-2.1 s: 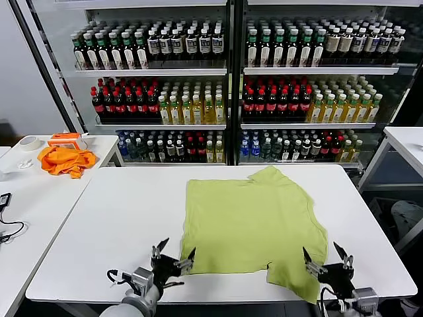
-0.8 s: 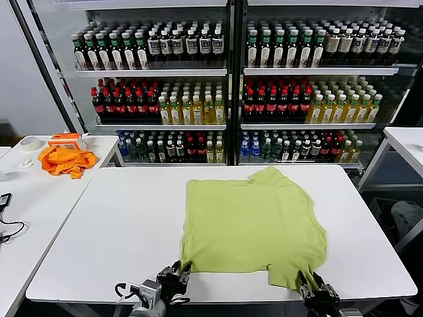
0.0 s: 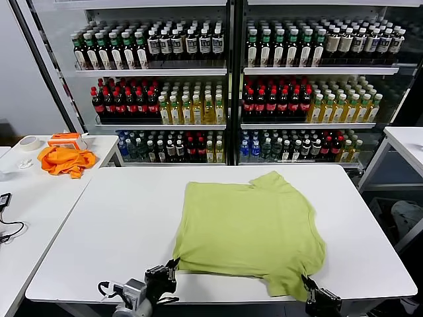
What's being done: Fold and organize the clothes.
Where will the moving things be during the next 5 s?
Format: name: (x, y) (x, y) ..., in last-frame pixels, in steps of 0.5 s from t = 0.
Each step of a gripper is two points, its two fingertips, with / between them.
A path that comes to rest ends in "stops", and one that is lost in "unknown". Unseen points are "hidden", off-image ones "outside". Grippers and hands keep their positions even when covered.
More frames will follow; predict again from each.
light green T-shirt: (250, 231) (246, 234) (243, 231) (243, 224) (242, 222) (241, 221) (241, 221) (241, 221) (239, 224) (233, 235) (229, 242)
robot's left gripper: (178, 258)/(179, 258) (168, 268)/(169, 269) (176, 244)/(177, 244) (178, 227)/(179, 227) (179, 221)/(180, 222) (166, 215)/(177, 217) (164, 226)/(186, 231) (165, 235)/(181, 239) (172, 239)/(174, 240) (160, 252)/(161, 252) (152, 255)/(162, 258)
robot's right gripper: (300, 284)/(298, 284) (297, 279)/(295, 280) (297, 256)/(295, 256) (293, 243)/(291, 243) (294, 239)/(290, 239) (313, 242)/(293, 241) (324, 251)/(297, 250) (313, 254)/(299, 253) (306, 256)/(304, 255) (302, 267)/(299, 267) (311, 264)/(296, 266)

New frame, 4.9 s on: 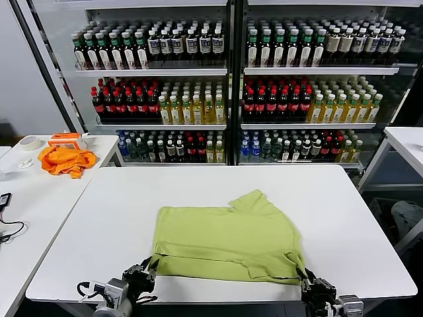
light green T-shirt: (229, 242) (229, 242) (229, 242) (229, 242) (229, 242) (229, 242) (229, 242) (227, 241) (225, 242) (223, 247) (223, 251)
robot's left gripper: (153, 257)/(160, 259) (148, 233)/(170, 240) (153, 210)/(177, 216) (152, 202)/(174, 207) (150, 202)/(171, 207) (152, 203)/(171, 207) (163, 207)/(170, 208) (165, 202)/(166, 202) (166, 209)/(167, 209) (167, 217)/(168, 217) (165, 222)/(166, 223)
robot's right gripper: (307, 269)/(296, 270) (321, 234)/(294, 237) (293, 199)/(269, 200) (278, 189)/(255, 190) (270, 192)/(249, 192) (264, 194)/(248, 195) (256, 195)/(252, 195) (261, 190)/(260, 190) (268, 201)/(266, 201) (277, 217)/(275, 217) (279, 229)/(278, 230)

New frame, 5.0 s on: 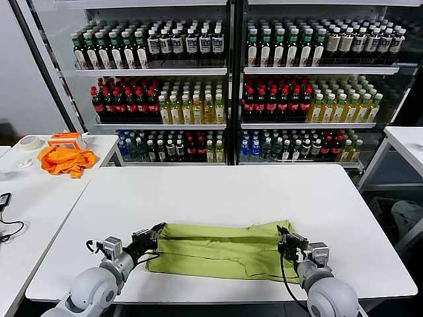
light green T-shirt: (223, 251) (223, 252) (223, 252) (222, 253) (216, 251) (210, 250) (195, 247) (160, 241) (174, 242) (181, 242) (182, 243)
robot's left gripper: (165, 222)/(166, 223) (164, 225)/(166, 225) (157, 223)/(170, 226) (150, 235)/(174, 237) (161, 239)/(171, 239) (167, 237)/(168, 237) (126, 220)/(128, 220) (105, 203)/(107, 204) (158, 211)/(159, 211) (181, 215)/(183, 215) (196, 219)/(198, 219)
robot's right gripper: (279, 229)/(278, 230) (278, 238)/(276, 238) (289, 237)/(275, 239) (298, 237)/(271, 241) (299, 238)/(272, 241) (302, 236)/(274, 239) (304, 231)/(276, 234) (307, 228)/(279, 232) stops

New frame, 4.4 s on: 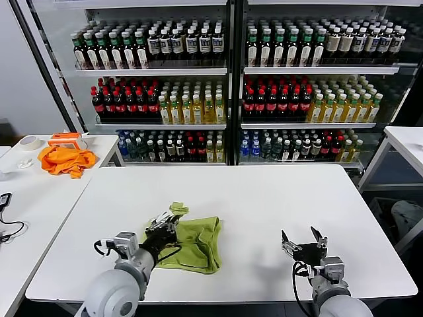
light green T-shirt: (181, 242) (182, 243) (182, 243) (183, 244) (183, 243) (184, 243) (168, 240) (109, 230) (105, 235) (141, 239) (168, 236)
robot's left gripper: (178, 214)/(180, 214) (193, 219)/(194, 219) (200, 216)/(211, 215) (150, 223)/(175, 223) (137, 235)/(163, 235) (151, 238)/(163, 238) (149, 232)/(151, 232) (81, 207)/(83, 207) (123, 218)/(125, 218) (165, 222)/(167, 223) (197, 218)/(199, 219)
robot's right gripper: (310, 230)/(282, 232) (309, 230)/(282, 233) (307, 226)/(279, 229) (304, 225)/(276, 229) (305, 225)/(277, 228) (304, 224)/(276, 227) (303, 221)/(275, 225) (299, 221)/(272, 225) (299, 222)/(271, 225) (303, 221)/(274, 224) (308, 220)/(279, 223)

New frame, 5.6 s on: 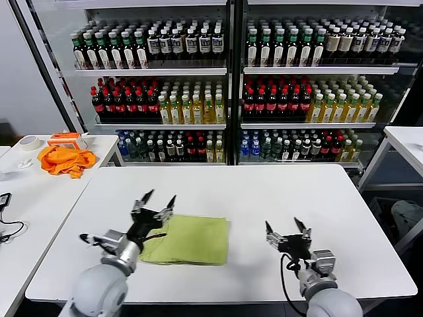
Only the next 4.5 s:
light green T-shirt: (186, 240) (186, 240) (186, 240) (189, 239) (206, 235) (223, 230) (233, 228) stops
robot's left gripper: (158, 190)/(177, 195) (129, 193)/(158, 202) (126, 197)/(154, 205) (127, 199)/(154, 207) (126, 200)/(153, 208) (130, 201)/(157, 209) (134, 200)/(161, 209) (136, 193)/(162, 202) (140, 185)/(167, 195) (139, 180)/(166, 191)
robot's right gripper: (292, 221)/(264, 224) (247, 235)/(223, 238) (232, 243)/(211, 244) (221, 246)/(214, 245) (224, 232)/(222, 232) (256, 221)/(254, 221) (278, 213)/(268, 214) (320, 194)/(295, 196) (339, 187)/(310, 190) (337, 183)/(308, 187)

